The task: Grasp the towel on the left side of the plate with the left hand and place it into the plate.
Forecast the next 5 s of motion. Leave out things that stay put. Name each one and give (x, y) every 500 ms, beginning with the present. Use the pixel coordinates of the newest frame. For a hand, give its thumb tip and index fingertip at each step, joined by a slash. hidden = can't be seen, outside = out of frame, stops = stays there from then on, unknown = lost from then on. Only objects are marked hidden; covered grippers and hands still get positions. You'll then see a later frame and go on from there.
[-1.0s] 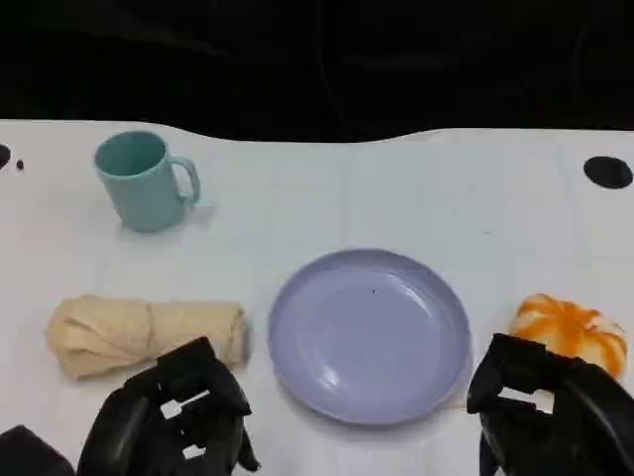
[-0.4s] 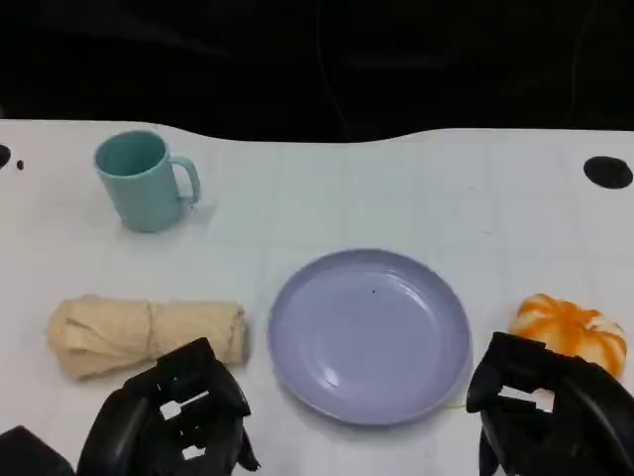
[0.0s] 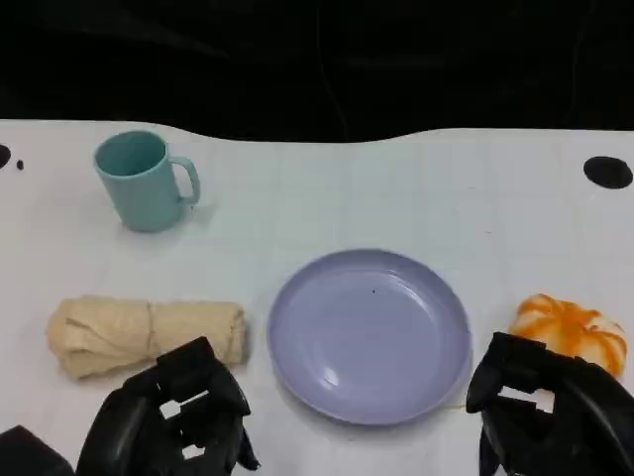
rolled beige towel: (147, 336) (147, 336) (147, 336) (145, 336) (143, 336) (140, 336) (134, 331) (158, 306) (238, 277) (343, 277) (348, 310)
left black robot hand: (257, 468)/(248, 413) (251, 428)/(261, 366) (250, 399)/(243, 290) (219, 387)/(222, 296) (188, 375)/(201, 303) (162, 363)/(182, 309) (160, 353)/(175, 306) (184, 331)/(194, 284) (259, 307)/(269, 258) (360, 309)/(373, 256) (366, 340)/(387, 286)

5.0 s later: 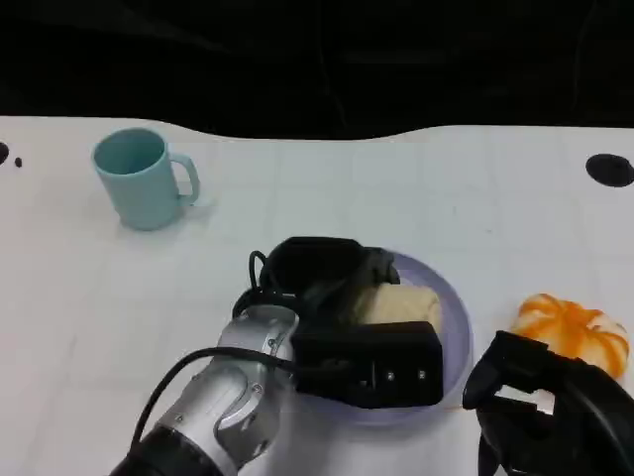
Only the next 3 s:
rolled beige towel: (348, 310) (350, 325) stops
left black robot hand: (366, 340)/(387, 286) (371, 342)/(407, 219) (325, 381)/(353, 285) (279, 419)/(300, 351) (233, 458)/(246, 417) (256, 474)/(260, 425) (267, 474)/(258, 415)

